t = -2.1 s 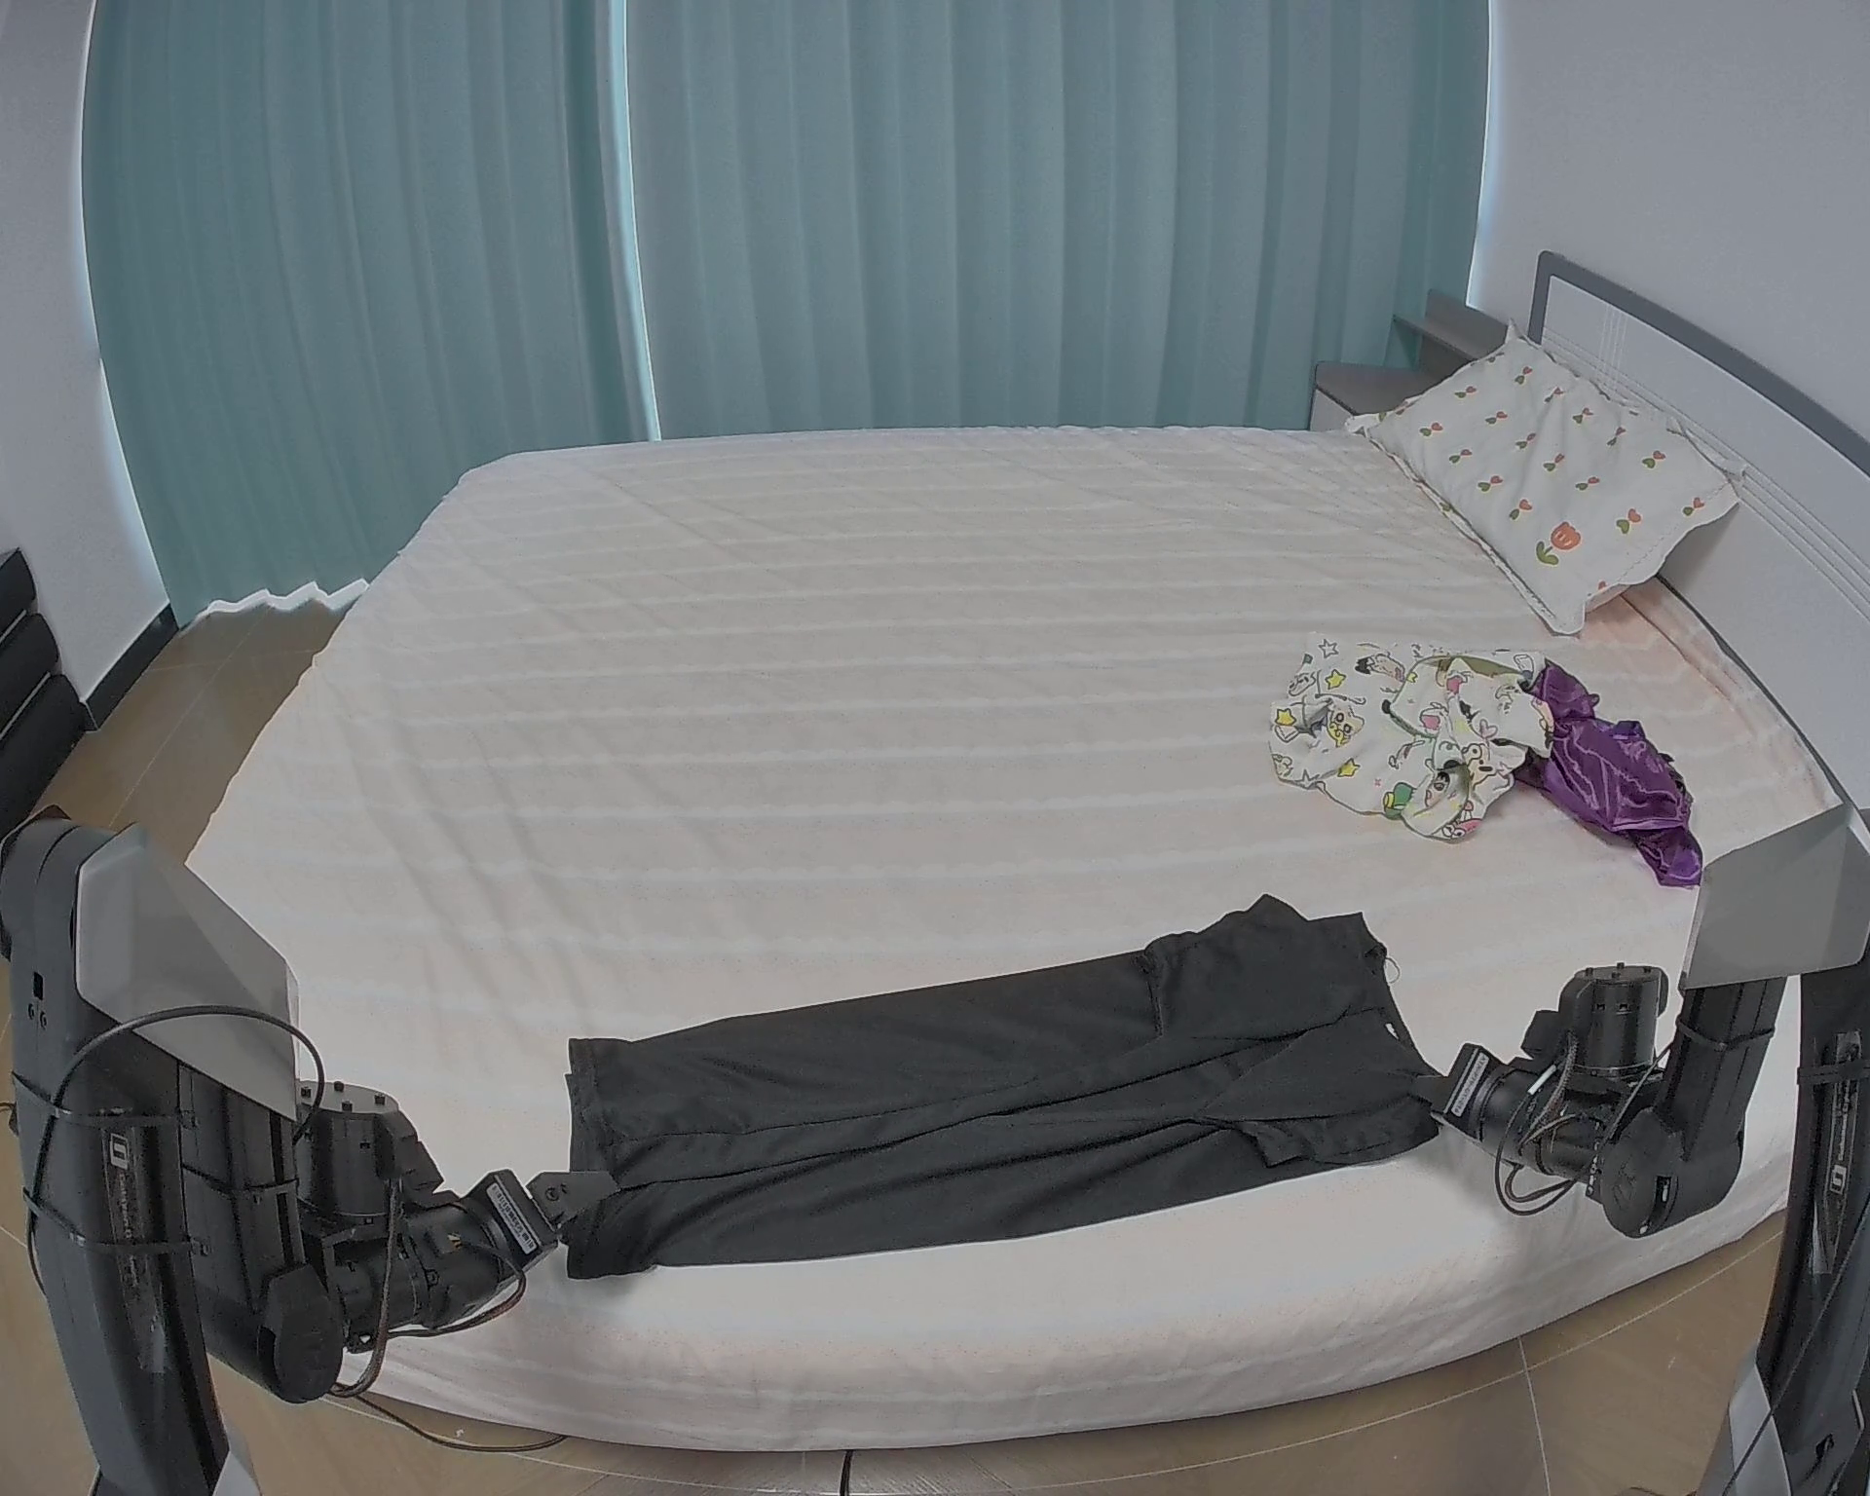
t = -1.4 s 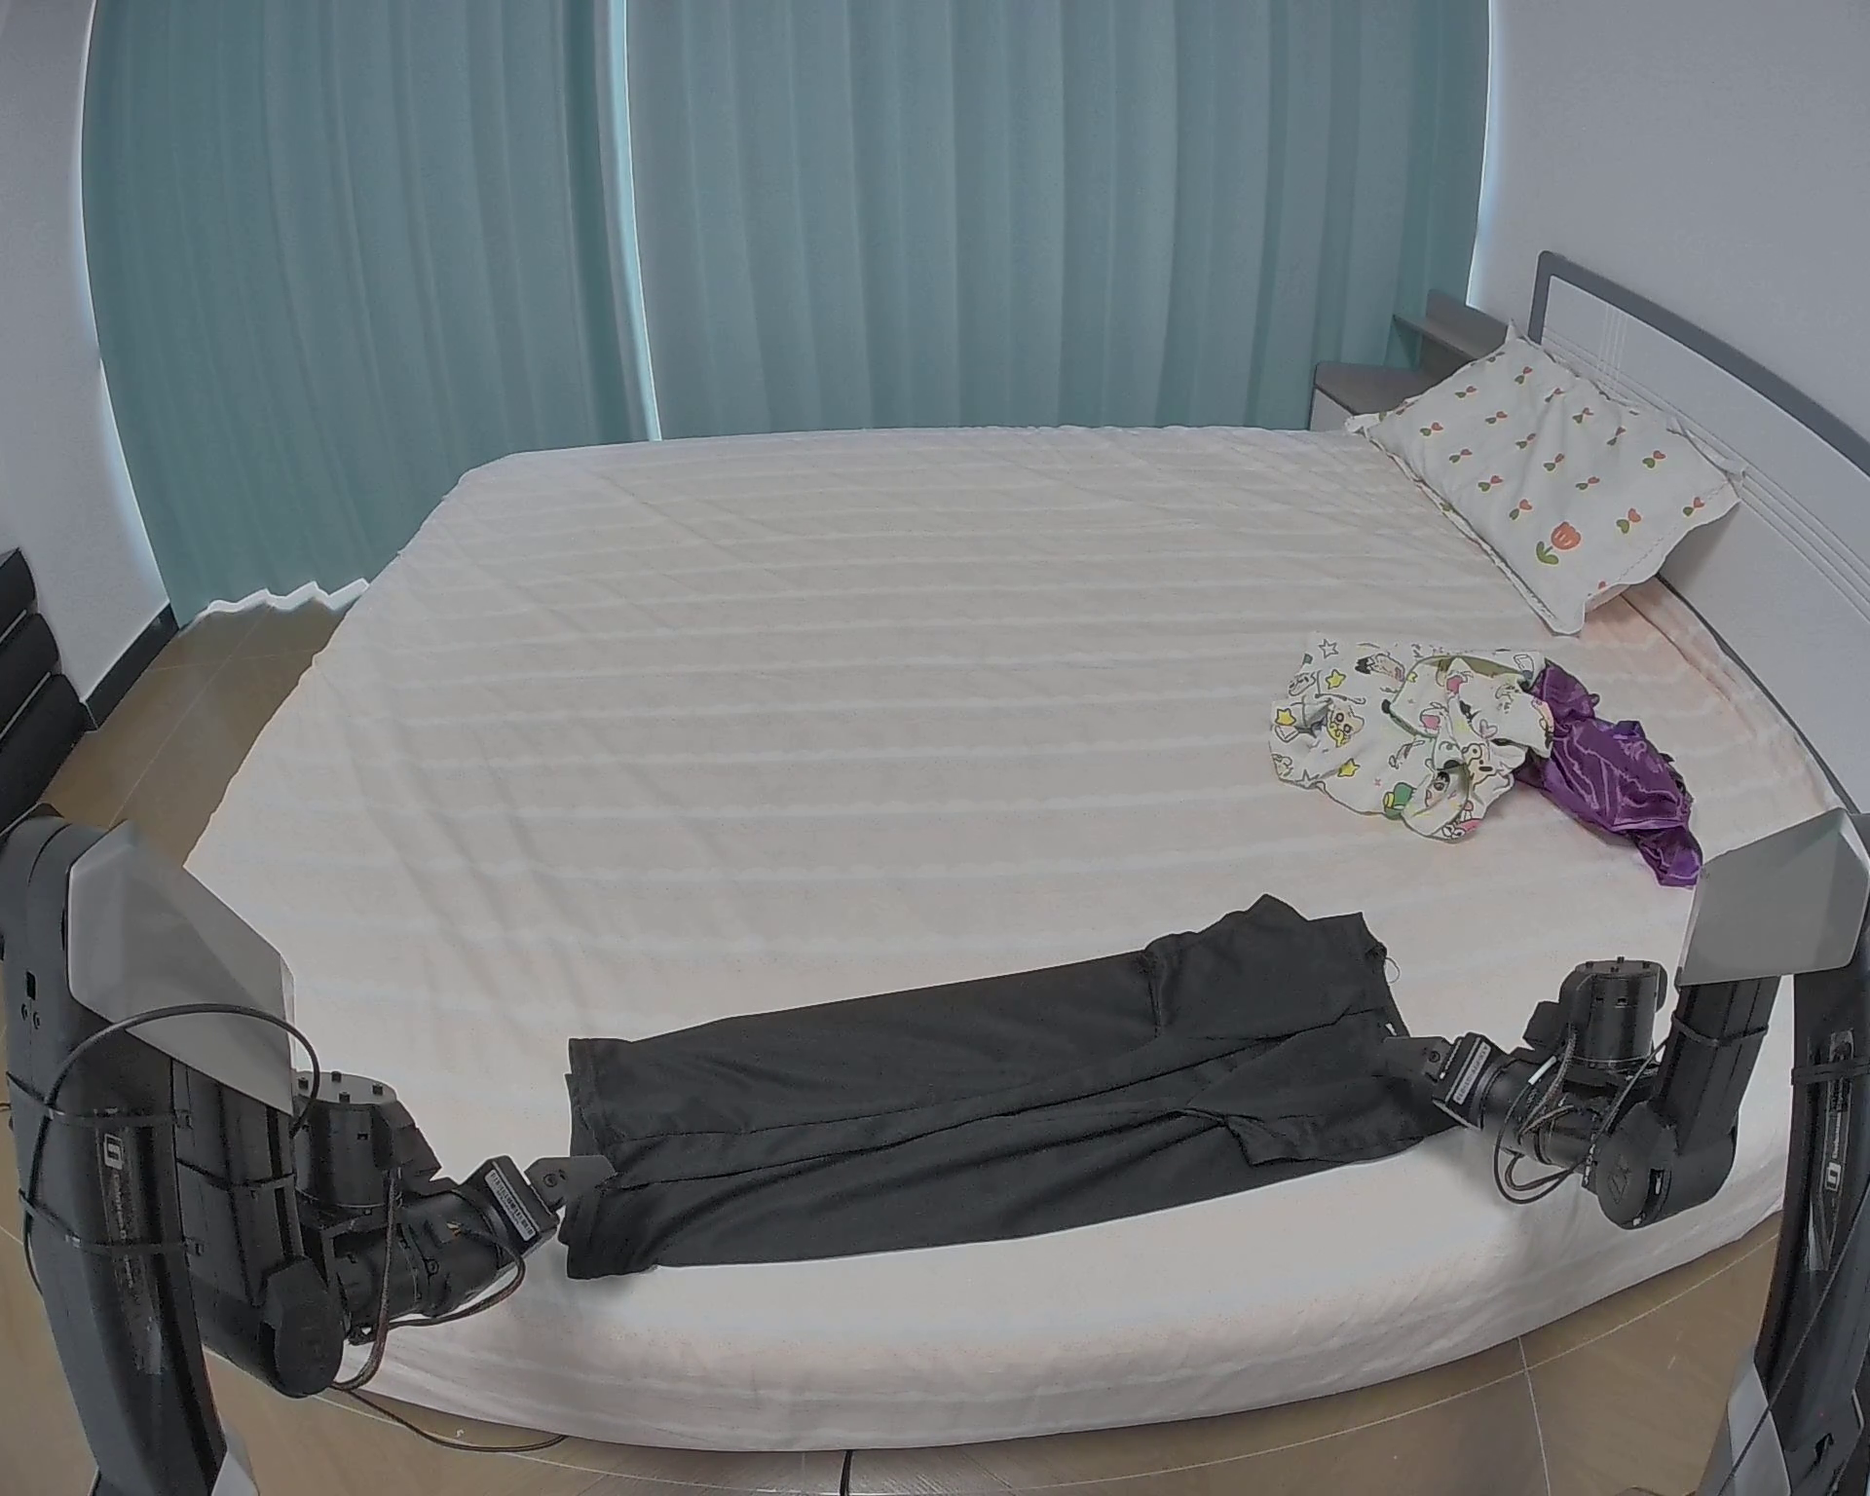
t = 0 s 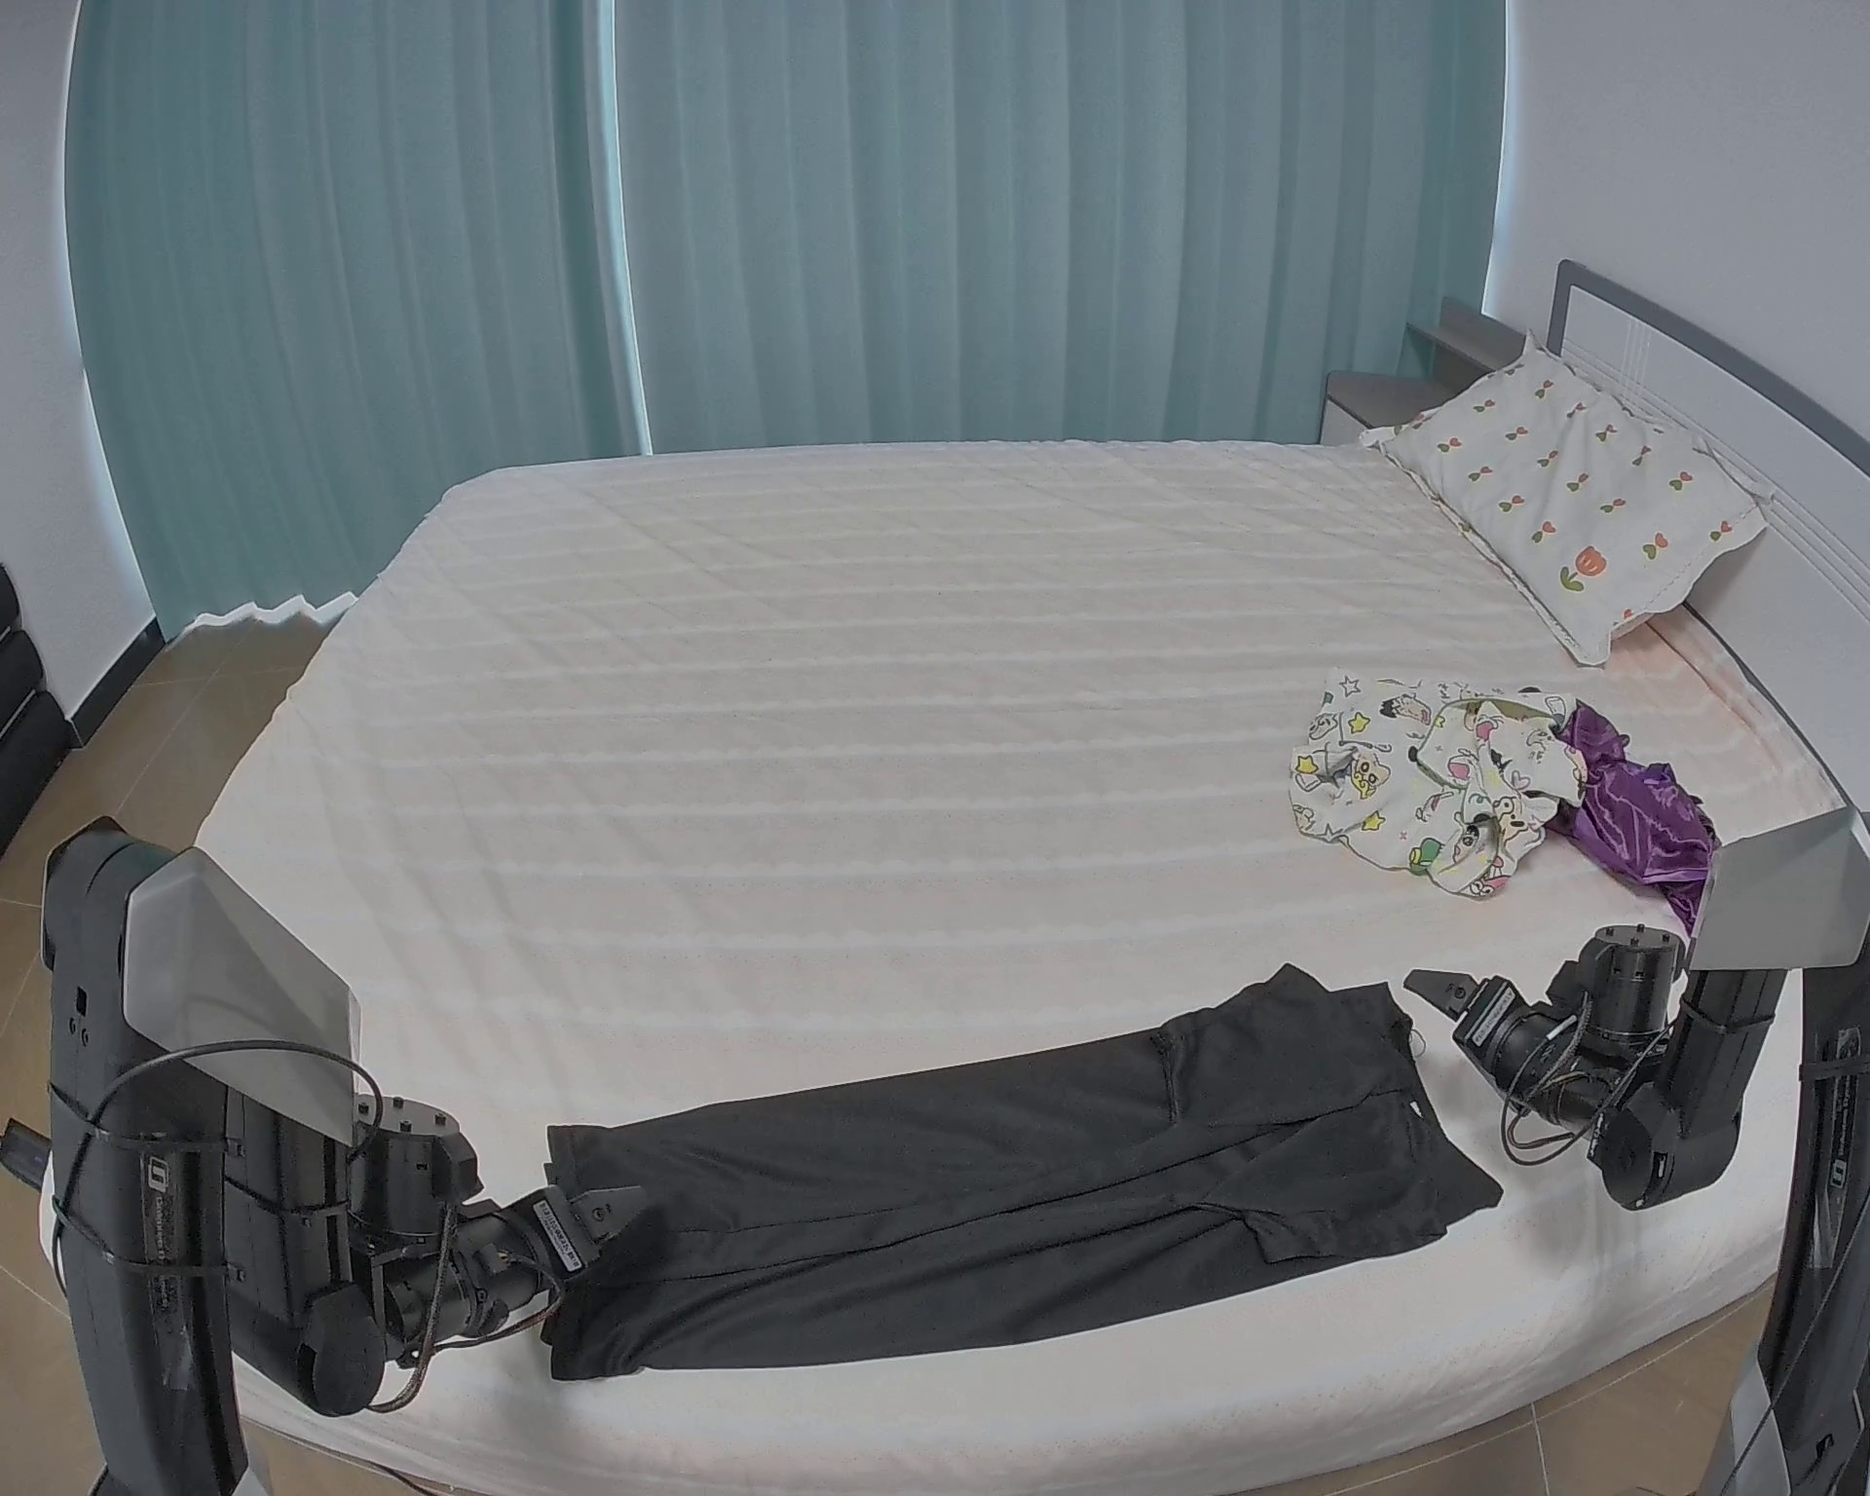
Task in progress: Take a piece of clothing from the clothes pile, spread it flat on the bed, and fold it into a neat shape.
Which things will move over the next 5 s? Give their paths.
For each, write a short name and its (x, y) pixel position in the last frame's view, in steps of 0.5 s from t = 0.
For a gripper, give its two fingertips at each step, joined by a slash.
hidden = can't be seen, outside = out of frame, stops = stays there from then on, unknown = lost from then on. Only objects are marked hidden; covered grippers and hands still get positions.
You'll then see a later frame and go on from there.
robot's left gripper: (539, 1248)/(638, 1200) (560, 1248)/(566, 1246) (552, 1277)/(572, 1272) (493, 1214)/(594, 1167) (534, 1125)/(629, 1070) (540, 1180)/(637, 1130) (570, 1134)/(575, 1130) (549, 1098)/(554, 1093) (516, 1132)/(592, 1054) stops
robot's right gripper: (1415, 977)/(1472, 1045) (1415, 980)/(1471, 1048) (1416, 981)/(1472, 1049) (1413, 981)/(1470, 1049) (1402, 983)/(1460, 1050) (1397, 988)/(1455, 1054) (1397, 989)/(1455, 1055) (1398, 984)/(1456, 1051) (1352, 976)/(1417, 1036) (1285, 980)/(1362, 1015) (1334, 1035)/(1341, 1038)

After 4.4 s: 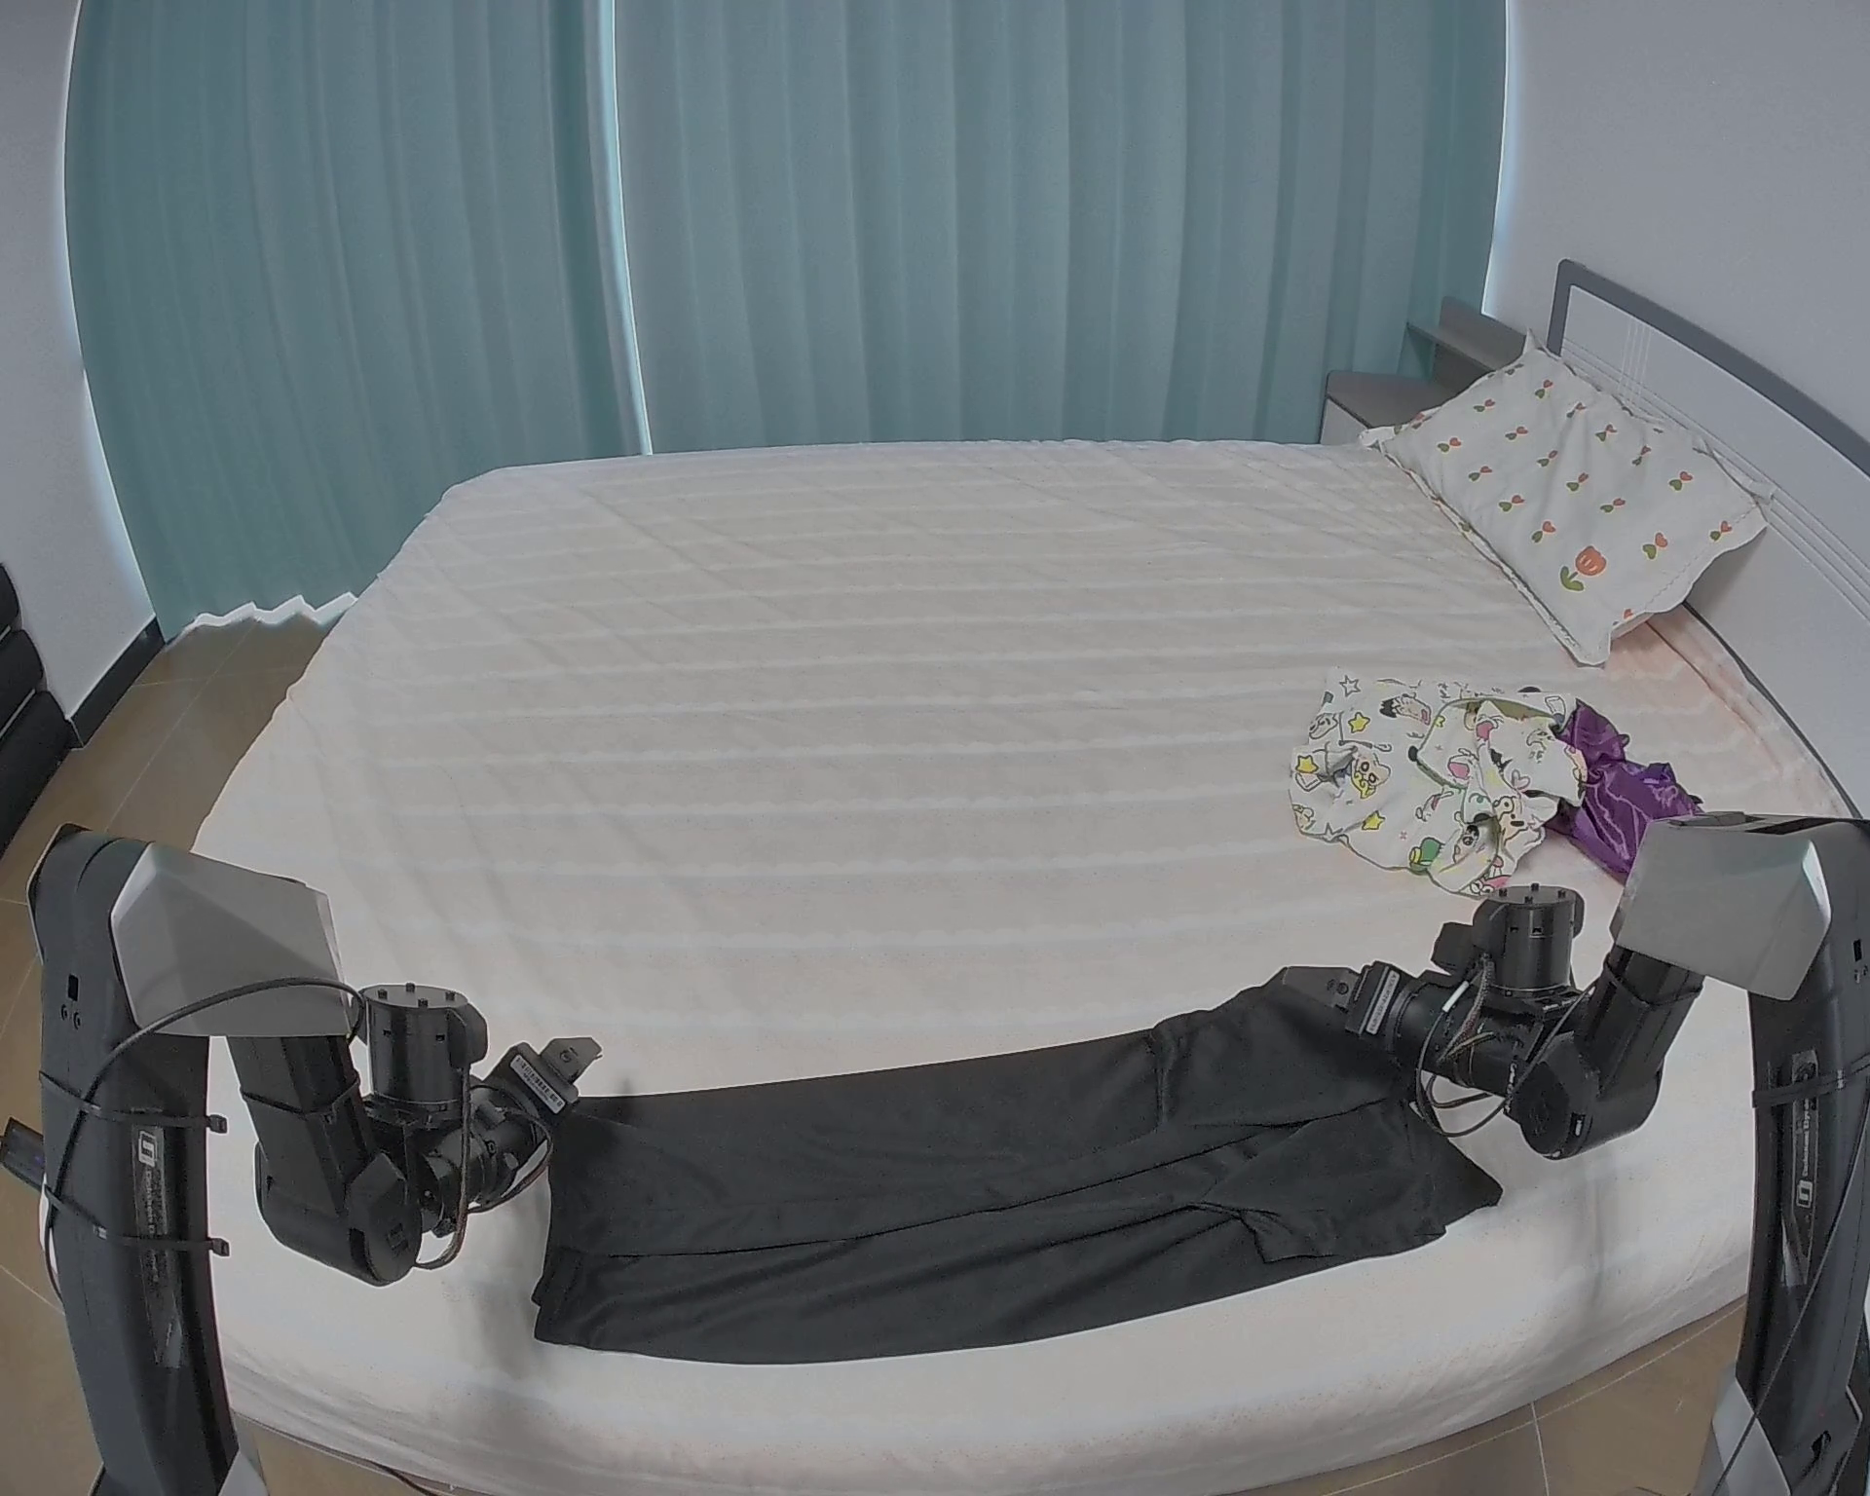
black trousers: (1017, 1180) (1017, 1180) (1017, 1183) (1017, 1183) (1014, 1137) (1011, 1078) (1009, 1052) stops
robot's left gripper: (519, 1131)/(591, 1049) (518, 1133)/(591, 1051) (518, 1133)/(591, 1051) (519, 1129)/(591, 1047) (517, 1132)/(590, 1050) (517, 1118)/(596, 1033) (576, 1230)/(661, 1144) (592, 1204)/(686, 1129) (617, 1189)/(622, 1185) (584, 1199)/(589, 1195) (593, 1198)/(598, 1194)
robot's right gripper: (1293, 972)/(1368, 1010) (1315, 1026)/(1342, 1038) (1363, 1060)/(1368, 1061) (1332, 1017)/(1414, 1042) (1387, 1002)/(1461, 1060) (1408, 1029)/(1469, 1109) (1390, 1041)/(1452, 1120) (1383, 1059)/(1446, 1135) (1383, 1077)/(1449, 1150) (1370, 1095)/(1439, 1162) (1327, 1047)/(1398, 1113)

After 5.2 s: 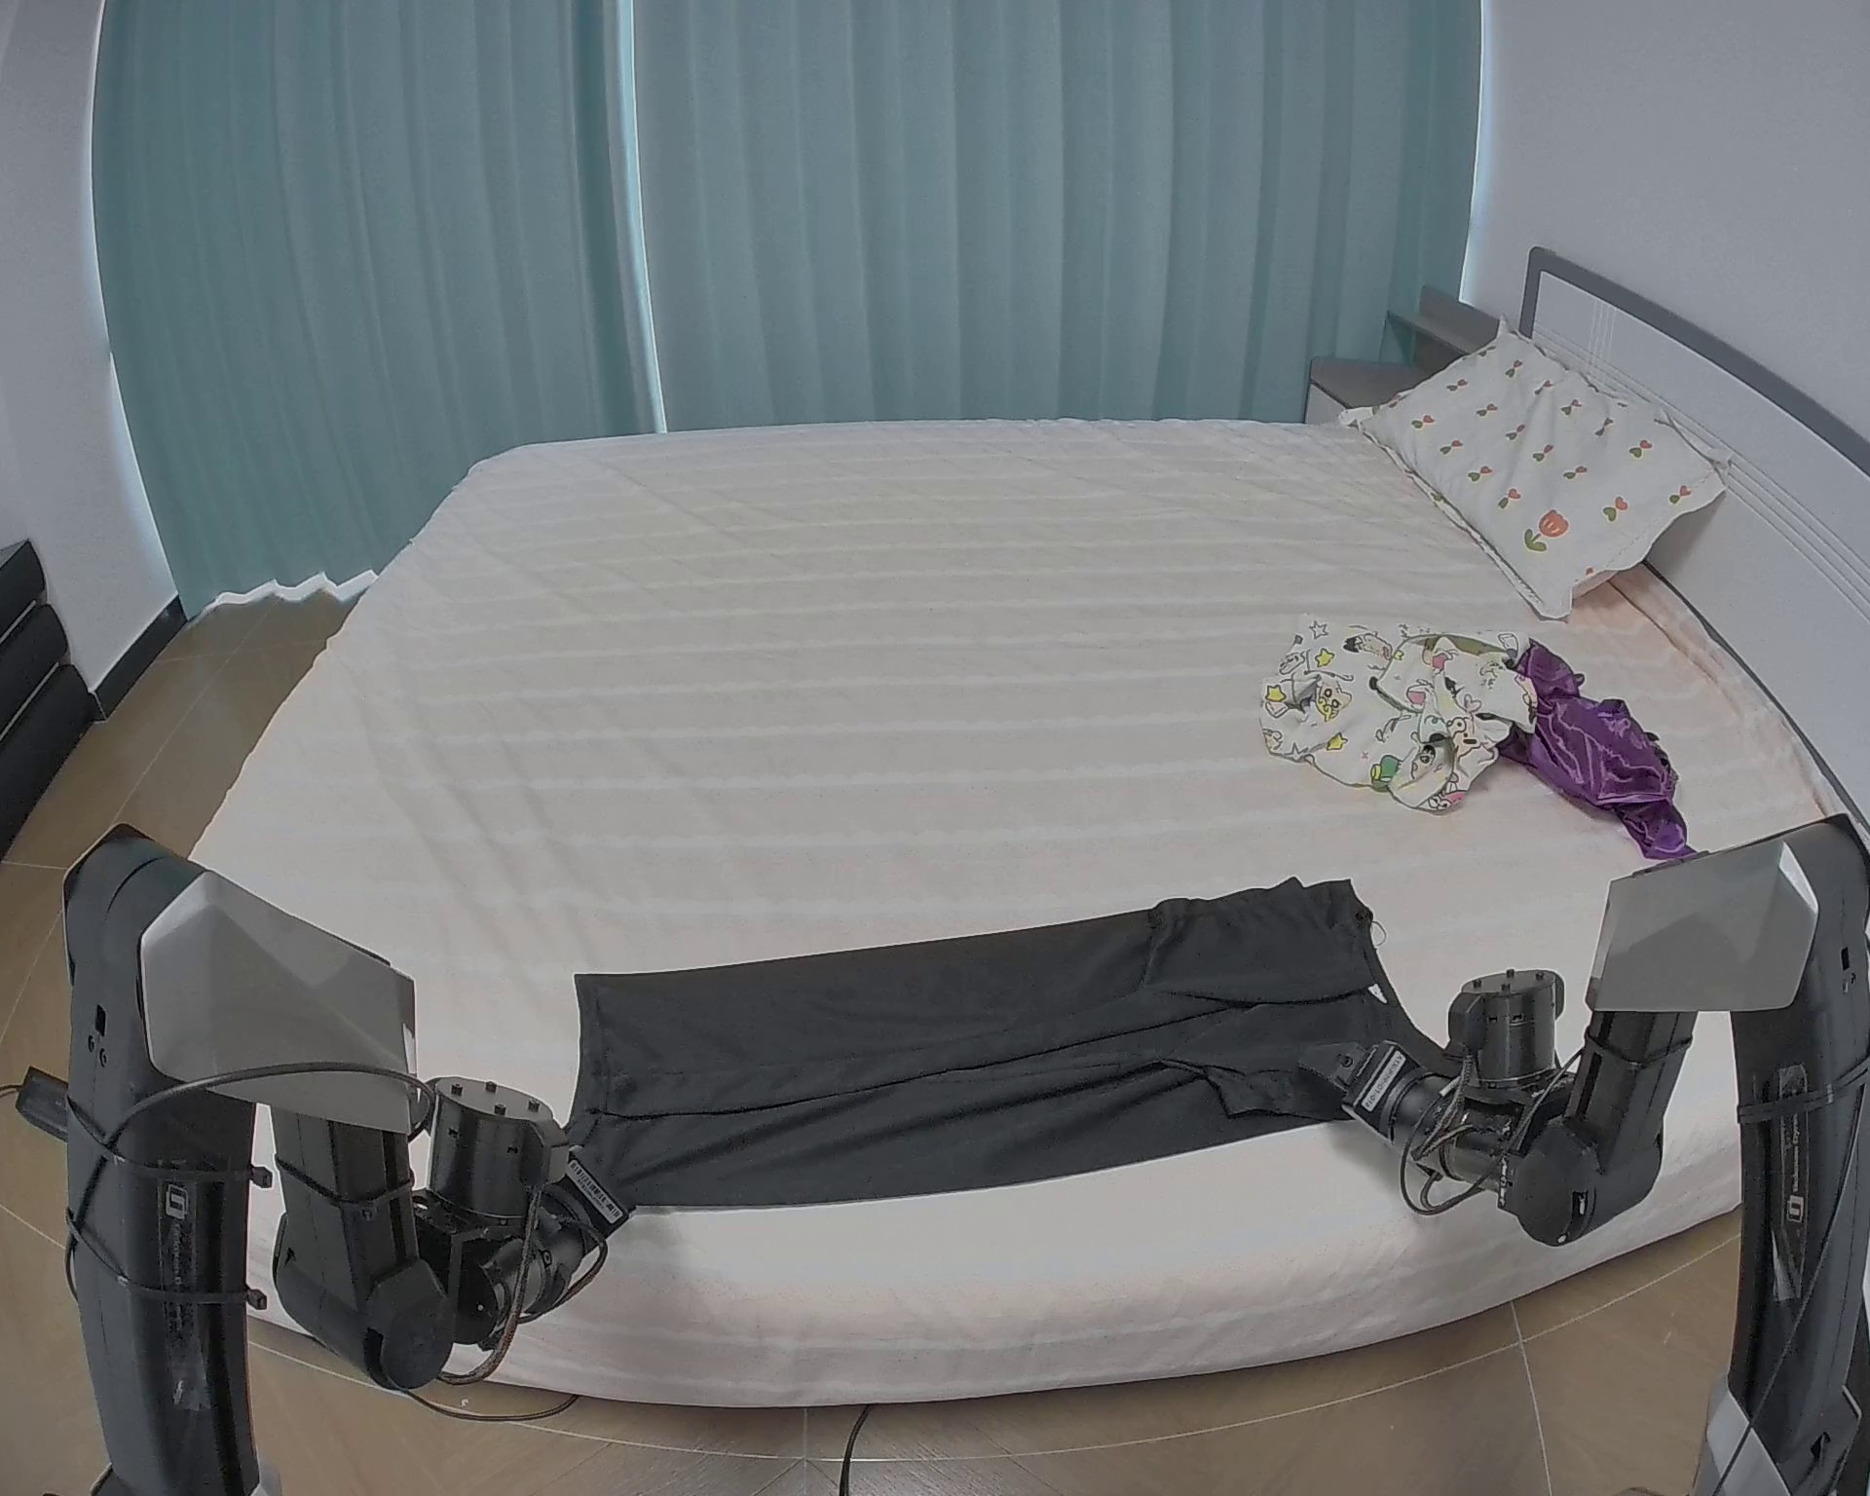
black trousers: (1008, 1049) (1008, 1049) (1014, 1066) (1015, 1077) (1016, 1088) (1017, 1090) (1017, 1090) (1017, 1125) (1017, 1166) stops
robot's left gripper: (593, 1199)/(598, 1194) (593, 1198)/(598, 1194) (583, 1204)/(589, 1200) (577, 1221)/(590, 1211) (529, 1230)/(620, 1154) (514, 1193)/(596, 1110) (505, 1182)/(585, 1098) (511, 1179)/(589, 1095) (519, 1200)/(615, 1141) (514, 1202)/(627, 1174) (541, 1120)/(655, 1113)
robot's right gripper: (1309, 1056)/(1383, 1120) (1361, 1094)/(1365, 1097) (1390, 1102)/(1394, 1106) (1393, 1138)/(1400, 1143) (1373, 1090)/(1458, 1146) (1403, 1072)/(1487, 1127) (1405, 1073)/(1488, 1128) (1427, 1009)/(1502, 1070) (1416, 1034)/(1492, 1092) (1394, 1063)/(1474, 1116) (1378, 1083)/(1460, 1133)

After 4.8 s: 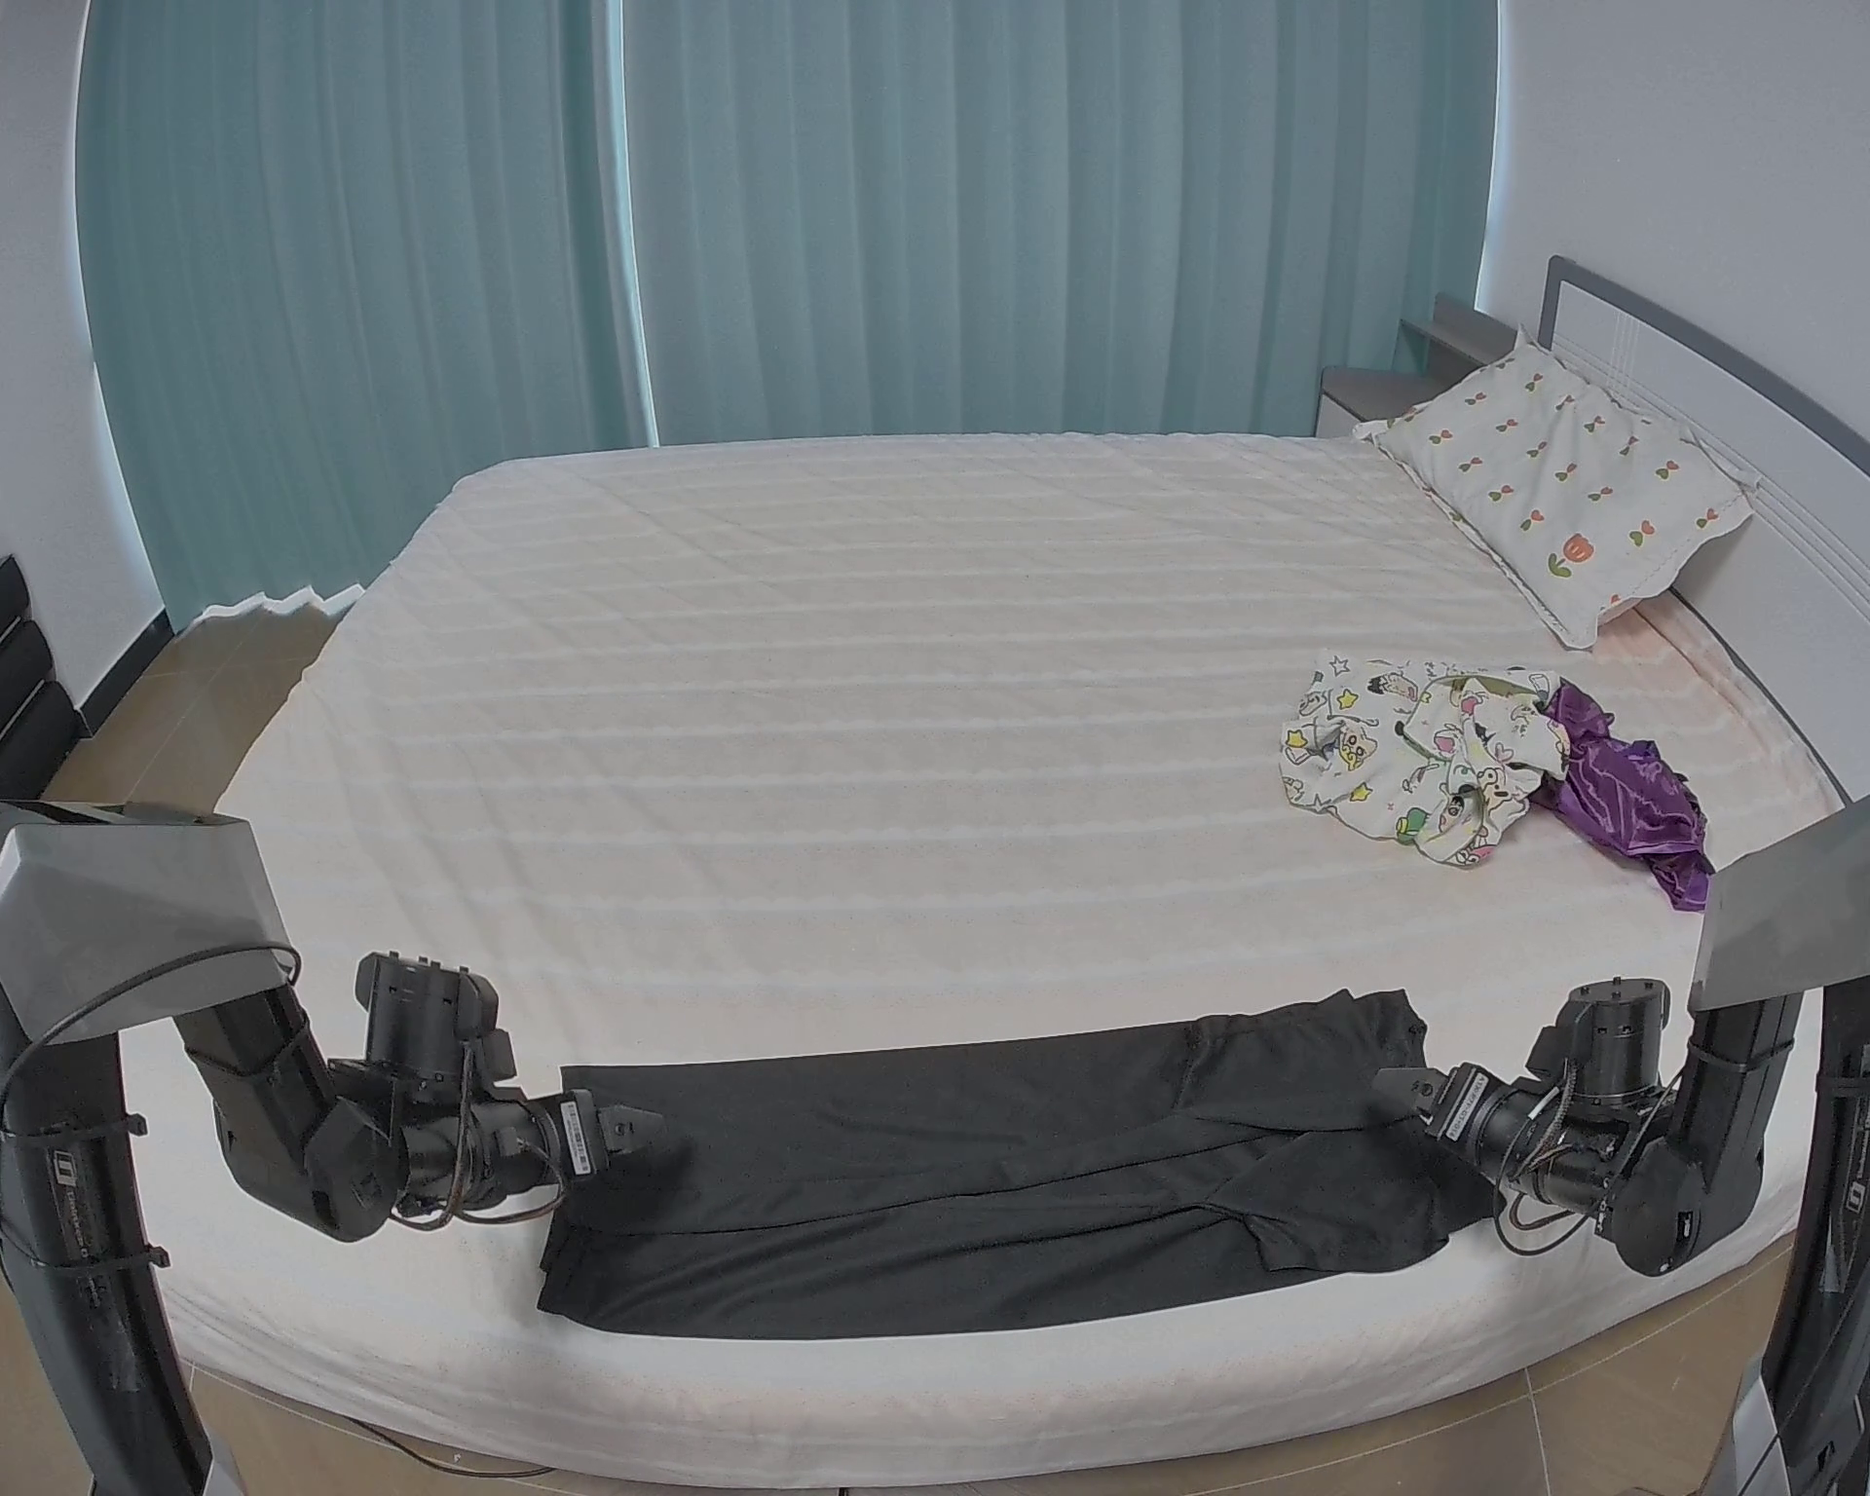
black trousers: (1017, 1178) (1017, 1178) (1017, 1178) (1017, 1178) (1013, 1178) (983, 1181) (940, 1181) (901, 1177) (861, 1173) (815, 1173) (768, 1176)
robot's left gripper: (543, 1149)/(655, 1129) (544, 1147)/(658, 1146) (554, 1171)/(667, 1172) (579, 1185)/(694, 1192) (628, 1189)/(643, 1190) (574, 1172)/(585, 1172) (450, 1091)/(460, 1090) (387, 1077)/(395, 1073) (431, 1067)/(440, 1062) (568, 1078)/(580, 1075) (678, 1085)/(691, 1082)

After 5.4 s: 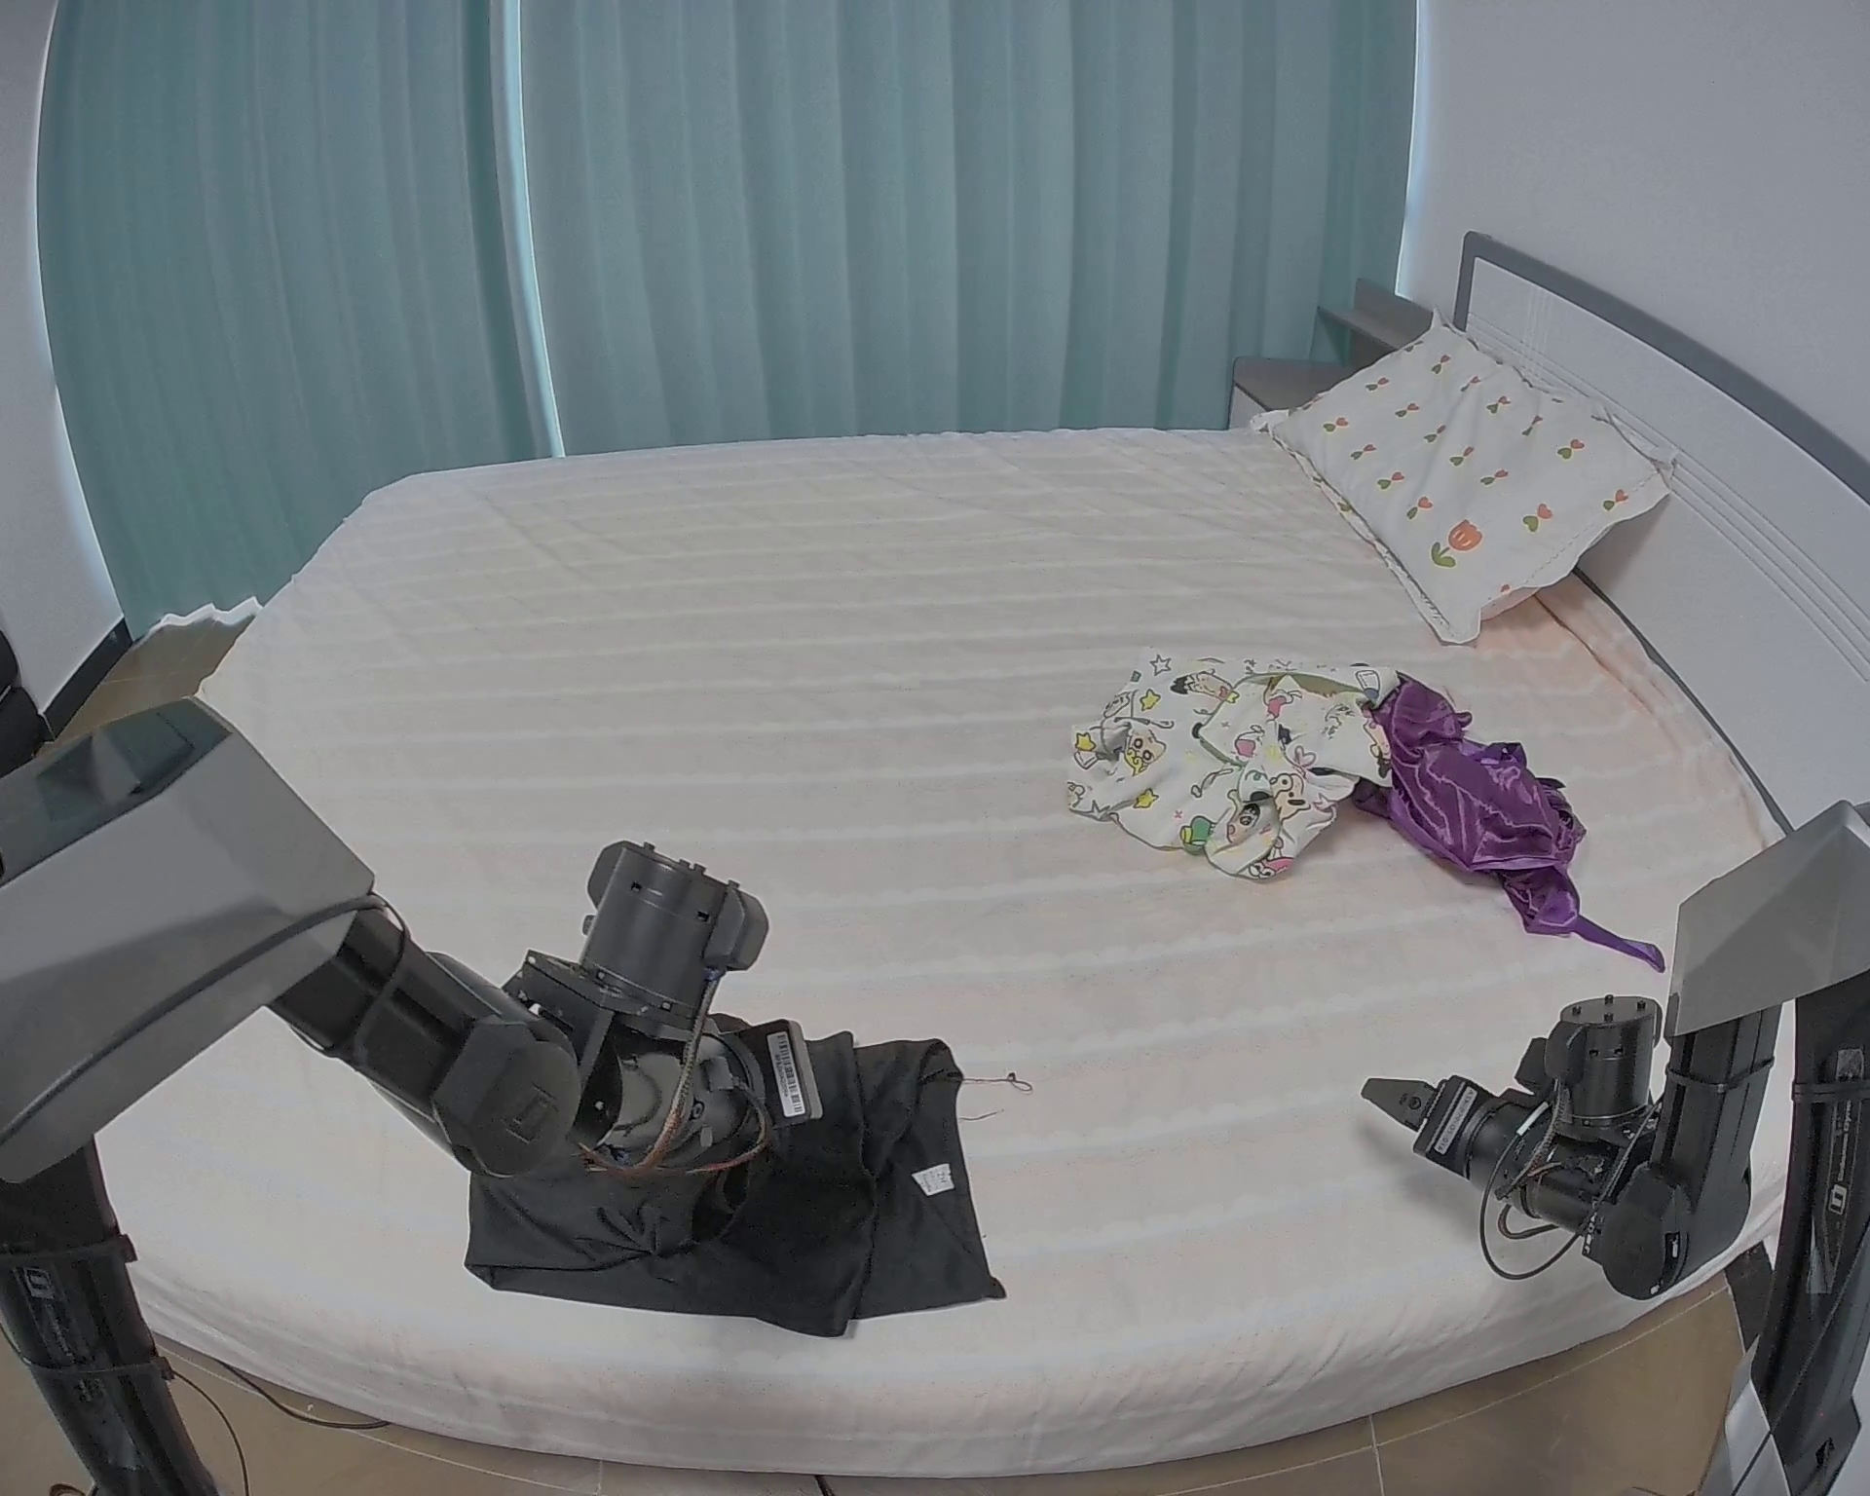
black trousers: (730, 1178) (710, 1204) (710, 1196) (709, 1161) (722, 1155) (814, 1159) (926, 1162) (1034, 1166) (1074, 1174) stops
robot's left gripper: (763, 1090)/(775, 1087) (734, 1110)/(876, 1065) (689, 1162)/(824, 1084) (644, 1274)/(755, 1172) (611, 1289)/(709, 1180) (583, 1284)/(672, 1172) (563, 1251)/(641, 1136) (562, 1253)/(641, 1141) stops
robot's right gripper: (1371, 1085)/(1453, 1132) (1370, 1087)/(1453, 1133) (1366, 1089)/(1449, 1135) (1358, 1105)/(1441, 1149) (1347, 1128)/(1432, 1169) (1313, 1138)/(1401, 1176) (1191, 1151)/(1277, 1196) (1125, 1175)/(1216, 1207) (1118, 1183)/(1218, 1191) (1126, 1202)/(1228, 1206) (1143, 1213)/(1209, 1214)

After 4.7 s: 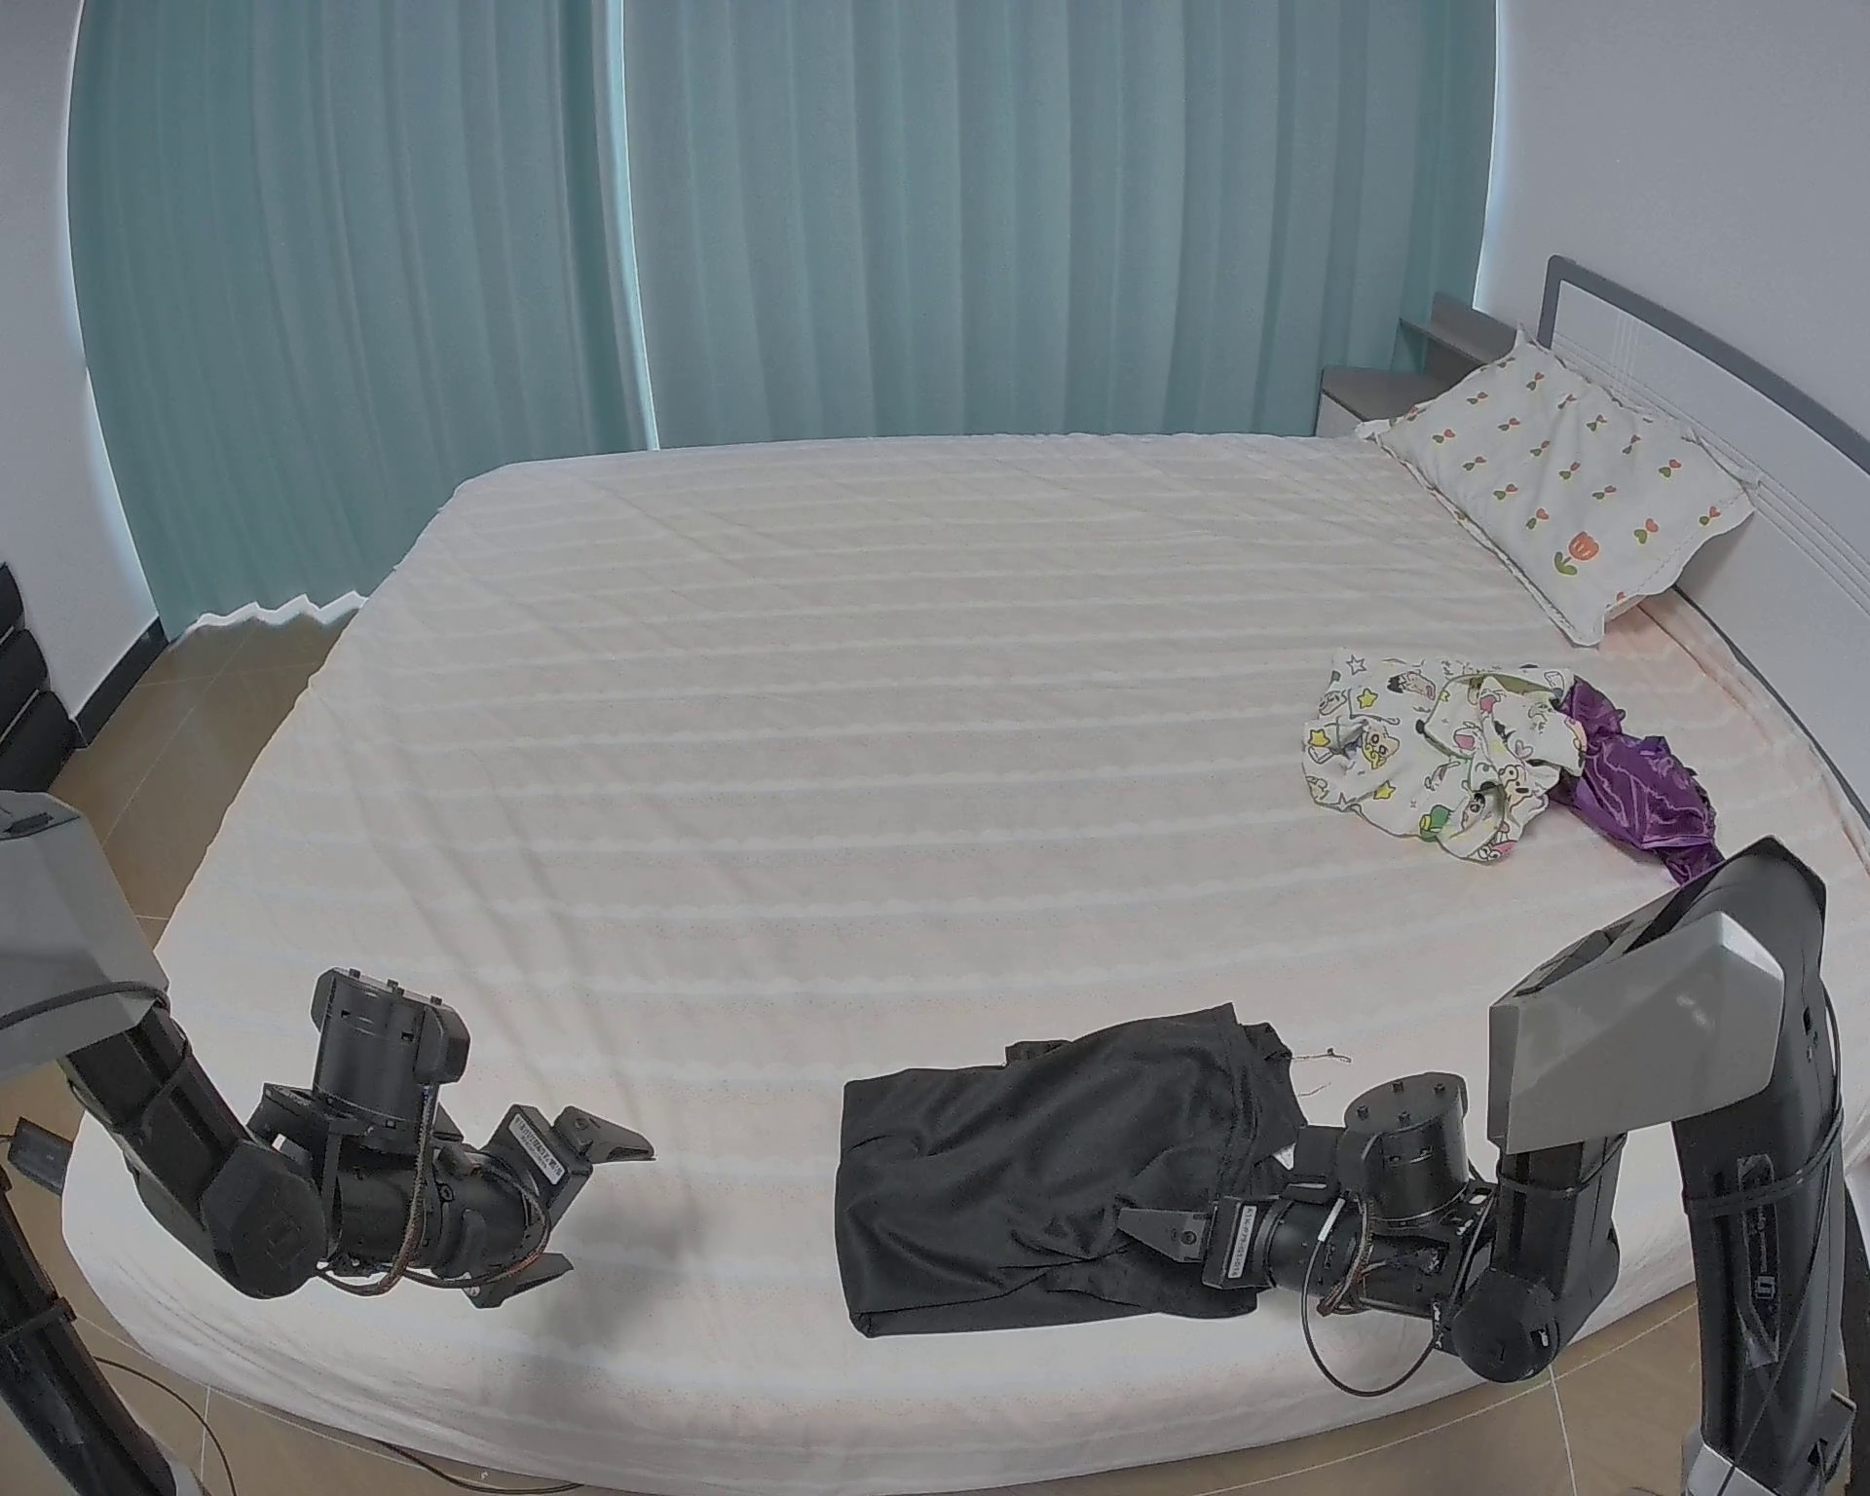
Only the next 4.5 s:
robot's right gripper: (1128, 1210)/(1233, 1212) (1188, 1212)/(1195, 1212) (1253, 1218)/(1259, 1218) (1296, 1242)/(1302, 1242) (1319, 1248)/(1333, 1246) (1266, 1184)/(1382, 1179) (1248, 995)/(1332, 1045) (1213, 985)/(1291, 1040) (1255, 1015)/(1260, 1019) (1293, 1002)/(1298, 1006)

